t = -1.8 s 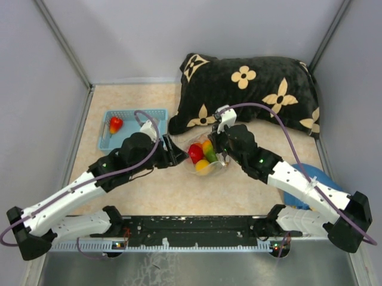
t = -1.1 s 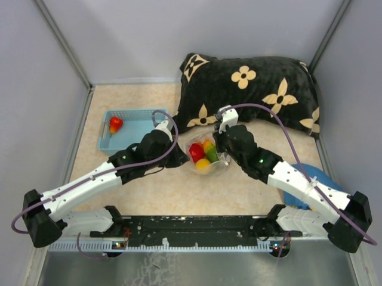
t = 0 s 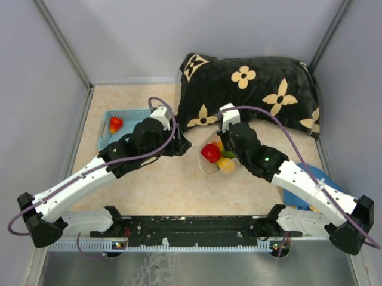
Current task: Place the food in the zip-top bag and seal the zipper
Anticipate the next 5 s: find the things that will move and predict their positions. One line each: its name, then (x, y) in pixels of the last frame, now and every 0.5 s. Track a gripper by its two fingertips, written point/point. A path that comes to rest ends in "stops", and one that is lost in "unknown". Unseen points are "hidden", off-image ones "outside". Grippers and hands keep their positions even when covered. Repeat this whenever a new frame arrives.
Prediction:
clear zip-top bag: (218, 154) (216, 154) (215, 154) (215, 154) (215, 154) (213, 154) (211, 154) stops
dark purple plum: hidden (158, 144) (158, 144) (158, 144) (158, 144) (161, 139) (171, 137) (194, 148) (205, 151) stops
red apple: (211, 153) (206, 152) (205, 152) (205, 153) (204, 153) (203, 153) (201, 154) (201, 156) (201, 156) (199, 154) (197, 150)
yellow lemon: (227, 166) (220, 166) (220, 166) (219, 166) (219, 166) (217, 167) (215, 167) (213, 168) (212, 169) (210, 168) (207, 166)
green-orange mango: (226, 151) (222, 150) (221, 150) (220, 150) (219, 151) (218, 151) (216, 151) (214, 151) (214, 152) stops
robot's left gripper: (178, 142)/(190, 143) (146, 128)/(160, 124) (146, 139)/(158, 134) (153, 146)/(164, 141) (156, 146)/(163, 142) (149, 137)/(156, 133) (167, 133)/(173, 133) (193, 144)/(199, 147) (202, 145)/(209, 150) (205, 143)/(213, 149) (199, 138)/(213, 148)
robot's right gripper: (223, 132)/(223, 131) (223, 132)/(223, 131) (221, 131)/(221, 131) (219, 131)/(220, 131) (219, 131)/(219, 131) (218, 132)/(218, 132) (214, 134)/(215, 134) (212, 134)/(212, 133) stops

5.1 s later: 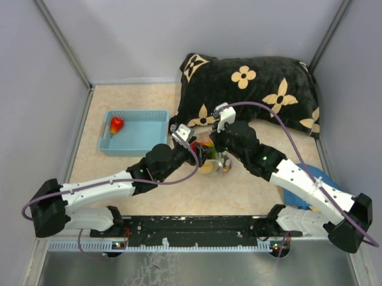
red-orange pear: (116, 125) (116, 125) (116, 125) hidden (117, 125) (117, 126) (123, 127) (128, 123) (147, 126) (172, 131) (198, 149)
red apple: (197, 150) (198, 153) (200, 155) (201, 156) (199, 158) stops
robot's left gripper: (197, 138)/(212, 147) (188, 132)/(205, 143) (147, 119)/(167, 119) (127, 122)/(147, 122) (117, 117)/(135, 119) (111, 119)/(128, 121) (118, 124)/(130, 126) (123, 120)/(136, 119) (142, 120)/(155, 119) (171, 122)/(182, 129) (199, 143)/(207, 158)

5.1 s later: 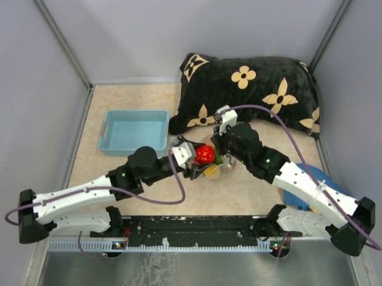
clear zip-top bag: (211, 157) (211, 156) (211, 155) (211, 156) (214, 159) (208, 156) (201, 155) (191, 155) (185, 155) stops
dark purple plum: hidden hidden hidden hidden (213, 159) (207, 157) (200, 156) (191, 155) (186, 154) (186, 154) (186, 150)
red-orange pear: (205, 154) (207, 152) (205, 148) hidden (208, 171) (198, 166) (191, 163) (184, 164) (179, 165) (180, 164) (183, 163)
red apple: (201, 159) hidden hidden hidden (203, 158) (196, 154) (189, 152) (179, 152) (174, 152) (174, 153) (171, 158)
yellow lemon: (212, 171) hidden (211, 169) (211, 170) (219, 171) (211, 171) (204, 172) (197, 174) (194, 174) (195, 172) (201, 170)
green-orange mango: (214, 155) (215, 153) (214, 151) (214, 153) (216, 155) (211, 153) (206, 154) (196, 155) (191, 156) (192, 155) (198, 157)
robot's left gripper: (206, 145)/(214, 161) (210, 145)/(217, 160) (202, 138)/(213, 153) (196, 136)/(210, 154) (185, 138)/(201, 154) (186, 145)/(193, 151) (186, 143)/(186, 143) (172, 141)/(172, 141) (170, 140)/(170, 140) (170, 140)/(170, 140) (162, 140)/(162, 140)
robot's right gripper: (211, 138)/(211, 137) (212, 138)/(213, 138) (212, 138)/(213, 138) (212, 138)/(212, 138) (211, 138)/(212, 137) (210, 137)/(211, 137) (205, 140)/(211, 136) (207, 165)/(221, 146) (206, 175)/(215, 160) (205, 162)/(207, 158) (214, 156)/(215, 155)

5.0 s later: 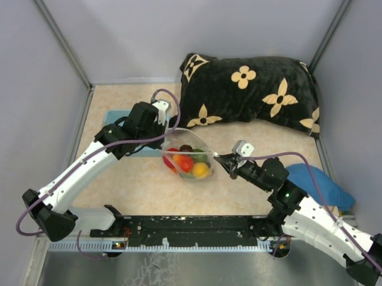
clear zip-top bag: (187, 155) (188, 155) (188, 157) (188, 157) (189, 158) (190, 160) (190, 160) (191, 160) (191, 161) (191, 160) (194, 161)
red-orange pear: (183, 163) (184, 163) (184, 166) (185, 167) (184, 167) (187, 168) (187, 168) (189, 169) (187, 169) (188, 170) (191, 171)
red apple: (171, 158) (172, 160) (171, 162) (172, 163) (172, 163) (174, 164) (174, 164) (174, 165) (175, 165) (176, 165) (179, 165)
yellow lemon: (201, 170) (202, 170) (201, 171) (201, 172) (201, 172) (202, 172) (202, 172) (203, 172) (204, 173) (205, 174) (207, 175)
robot's left gripper: (163, 140)/(163, 140) (160, 141)/(160, 141) (159, 135)/(170, 141) (180, 140)/(190, 151) (200, 148)/(207, 159) (205, 158)/(205, 158) (206, 158)/(206, 158) (204, 154)/(206, 159) (211, 144)/(213, 159) (215, 156)/(215, 162) (211, 153)/(211, 154)

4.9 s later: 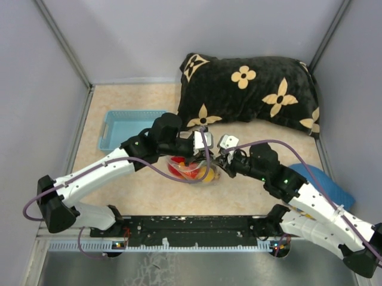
clear zip-top bag: (192, 160) (199, 164) (198, 164) (202, 165) (204, 165) (202, 165) (205, 166) (215, 165) (209, 167) (207, 167) (215, 165)
red-orange pear: (190, 170) (193, 171) (193, 172) (196, 172) (198, 171) (199, 169) (198, 167) (209, 166) (208, 167) (209, 168) (218, 164)
red apple: (177, 165) (184, 166) (184, 165) (186, 167) (188, 167) (188, 166) (188, 167) (198, 170) (193, 173) (193, 173) (203, 171)
yellow lemon: (206, 175) (210, 176) (209, 176) (213, 177) (215, 176) (214, 173) (215, 174) (227, 170) (224, 170) (223, 171) (232, 167)
green-orange mango: hidden (208, 164) (208, 165) (211, 166) (213, 165) (210, 161) (211, 162) (220, 159) (216, 160) (214, 161) (222, 157)
robot's left gripper: (213, 155)/(213, 157) (210, 153)/(211, 155) (213, 156)/(213, 157) (211, 154)/(211, 155) (206, 151)/(206, 152) (208, 153)/(208, 154) (207, 153)/(207, 154) (198, 151)/(198, 152) (194, 151)/(194, 153) (199, 156)/(200, 157) (195, 156)/(195, 157)
robot's right gripper: (212, 160)/(212, 160) (211, 162)/(214, 155) (208, 158)/(209, 156) (214, 157)/(214, 156) (218, 155)/(218, 154) (207, 162)/(214, 149) (212, 153)/(212, 153) (227, 147)/(228, 147) (224, 153)/(233, 145) (208, 161)/(216, 146) (219, 148)/(220, 147)

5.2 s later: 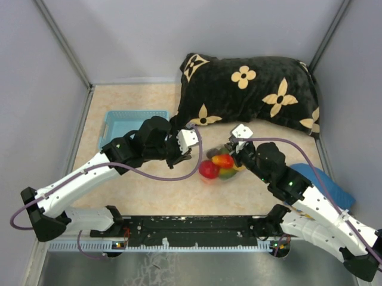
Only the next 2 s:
red apple: (209, 169) (210, 167) (209, 162) (211, 166) (211, 169)
robot's left gripper: (190, 156)/(191, 157) (192, 152)/(192, 153) (180, 131)/(190, 138) (124, 130)/(143, 128) (91, 138)/(113, 135)
robot's right gripper: (226, 143)/(227, 143) (230, 142)/(231, 142) (222, 139)/(235, 132) (239, 132)/(258, 129) (268, 134)/(289, 136)

